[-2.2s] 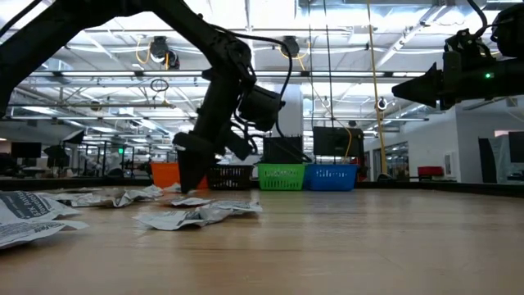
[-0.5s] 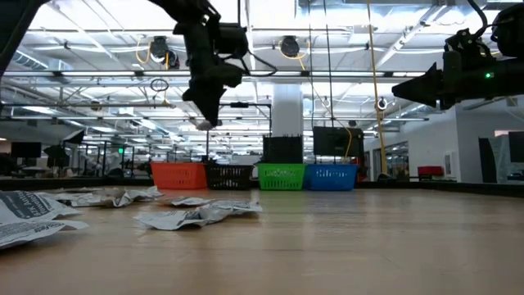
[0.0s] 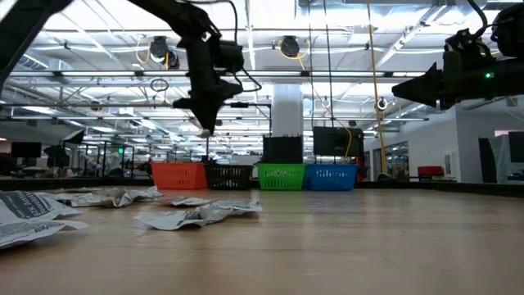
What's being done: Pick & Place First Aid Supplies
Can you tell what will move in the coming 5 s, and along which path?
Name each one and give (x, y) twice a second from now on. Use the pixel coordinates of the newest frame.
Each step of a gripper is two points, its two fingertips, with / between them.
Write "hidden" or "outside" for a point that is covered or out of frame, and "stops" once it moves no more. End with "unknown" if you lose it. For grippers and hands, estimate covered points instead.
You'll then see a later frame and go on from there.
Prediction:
small white first aid packet: (205, 134) (220, 134) (232, 153) (229, 157) (225, 161) (224, 164) hidden hidden hidden hidden hidden
robot's left gripper: (211, 135)/(211, 135) (227, 134)/(227, 134) (235, 155)/(236, 155) (234, 166)/(236, 166) (229, 164)/(239, 163) (221, 158)/(222, 157) (236, 145)/(236, 144) (245, 134)/(242, 132) (244, 123)/(241, 119) (232, 136)/(227, 133) (203, 187)/(196, 190)

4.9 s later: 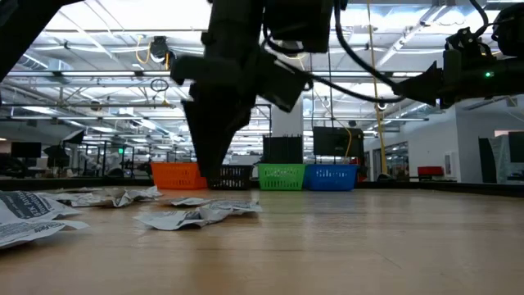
small white first aid packet: (190, 202) (176, 200) (176, 177) (198, 123) (213, 86) (203, 110) (201, 123) (215, 139) (225, 157) hidden hidden
robot's left gripper: (210, 176)/(204, 178) (191, 208)/(181, 212) (191, 205)/(190, 206) (228, 85)/(228, 85) (232, 87)/(233, 87) (208, 114)/(208, 114) (210, 128)/(210, 128) (225, 132)/(225, 132) (233, 163)/(234, 162) (227, 164)/(236, 163) (210, 159)/(218, 157)

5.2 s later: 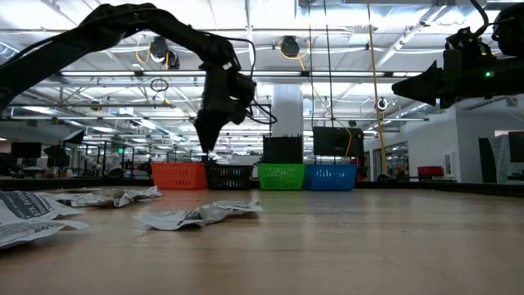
small white first aid packet: (121, 195) (121, 195) (121, 195) (121, 195) (121, 195) (121, 196) (117, 195) (145, 154) (146, 127) (159, 124) (196, 127)
robot's left gripper: (204, 152)/(209, 150) (210, 145)/(208, 143) (201, 136)/(184, 134) (156, 131)/(126, 129) (140, 165)/(106, 164) (143, 194)/(115, 200) (137, 201)/(129, 203) (149, 162)/(148, 162) (152, 129)/(152, 129) (156, 132)/(156, 132) (204, 128)/(204, 128)

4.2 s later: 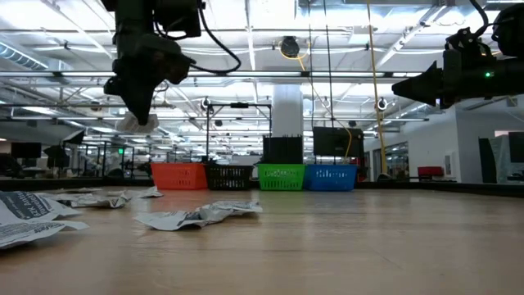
small white first aid packet: (138, 123) (174, 125) (210, 128) (222, 160) (224, 162) hidden hidden hidden hidden hidden hidden
robot's left gripper: (146, 127)/(146, 127) (177, 128)/(177, 128) (214, 131)/(214, 131) (226, 161)/(226, 161) (228, 163)/(236, 161) (221, 151)/(232, 148) (212, 144)/(220, 140) (227, 132)/(223, 124) (222, 110)/(203, 96) (243, 132)/(217, 125) (236, 206)/(208, 213)

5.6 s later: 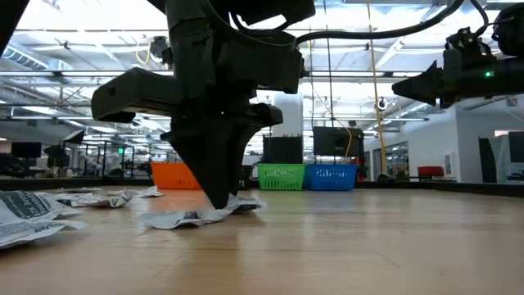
white printed first aid packet: (234, 206) (245, 124) (207, 108) (198, 114) (198, 125) (197, 136) (222, 150) (223, 163) hidden hidden hidden
robot's left gripper: (227, 217)/(223, 218) (238, 128)/(237, 128) (196, 106)/(196, 106) (205, 122)/(205, 121) (191, 133)/(191, 133) (194, 136)/(195, 136) (219, 151)/(219, 151) (222, 163)/(225, 163) (213, 154)/(224, 152) (203, 140)/(213, 138) (228, 132)/(226, 127)

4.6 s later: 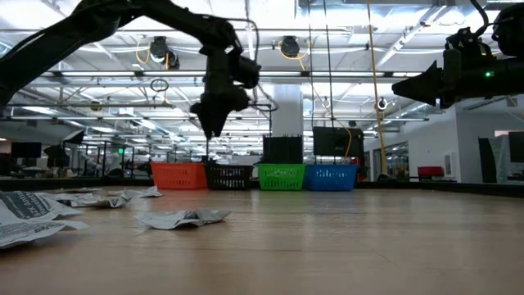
white printed first aid packet: (183, 219) (183, 219) (183, 219) (183, 219) (183, 219) (184, 216) (192, 210) (205, 133) (193, 97) (197, 114) (201, 132)
robot's left gripper: (208, 139)/(216, 136) (232, 130)/(228, 124) (238, 112)/(225, 102) (215, 80)/(185, 62) (217, 114)/(181, 97) (225, 215)/(189, 221) (205, 228)/(202, 228) (214, 137)/(213, 137) (206, 103)/(205, 103) (219, 128)/(219, 128) (200, 139)/(200, 139)

